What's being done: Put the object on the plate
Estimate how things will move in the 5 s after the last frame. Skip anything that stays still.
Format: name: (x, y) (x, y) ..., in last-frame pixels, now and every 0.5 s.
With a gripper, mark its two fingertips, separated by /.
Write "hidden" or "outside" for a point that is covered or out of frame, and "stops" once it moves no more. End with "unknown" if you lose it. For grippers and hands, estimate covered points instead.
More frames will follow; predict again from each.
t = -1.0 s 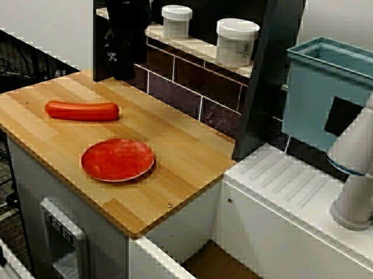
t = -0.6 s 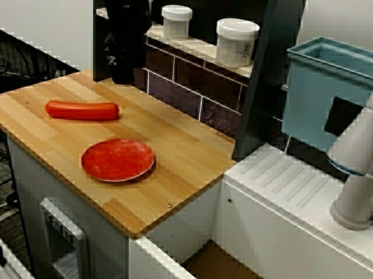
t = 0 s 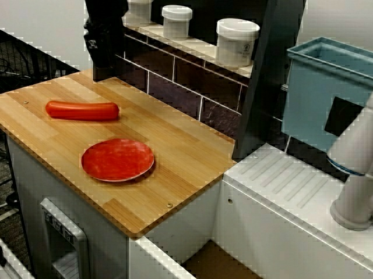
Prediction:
red toy sausage: (83, 111) (83, 111) (83, 111) (83, 111) (83, 111) (83, 110) (83, 109) (85, 83) (110, 101) (116, 127) (109, 148)
black robot gripper: (103, 66)/(117, 51) (92, 77)/(104, 61) (83, 90)/(93, 73) (80, 102)/(88, 85) (81, 110)/(89, 95) (83, 118)/(91, 104) (85, 117)/(91, 106) (86, 91)/(92, 79) (108, 111)/(118, 97) (114, 138)/(126, 123) (108, 157)/(122, 139)

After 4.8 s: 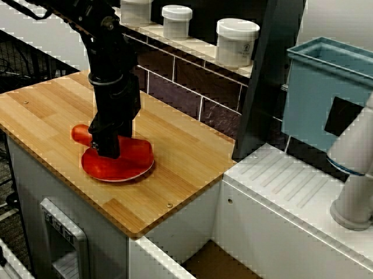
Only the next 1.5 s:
red toy sausage: (112, 144) (106, 154) stops
black robot gripper: (109, 155)/(123, 139) (106, 160)/(121, 138) (103, 150)/(120, 128) (100, 142)/(117, 120)

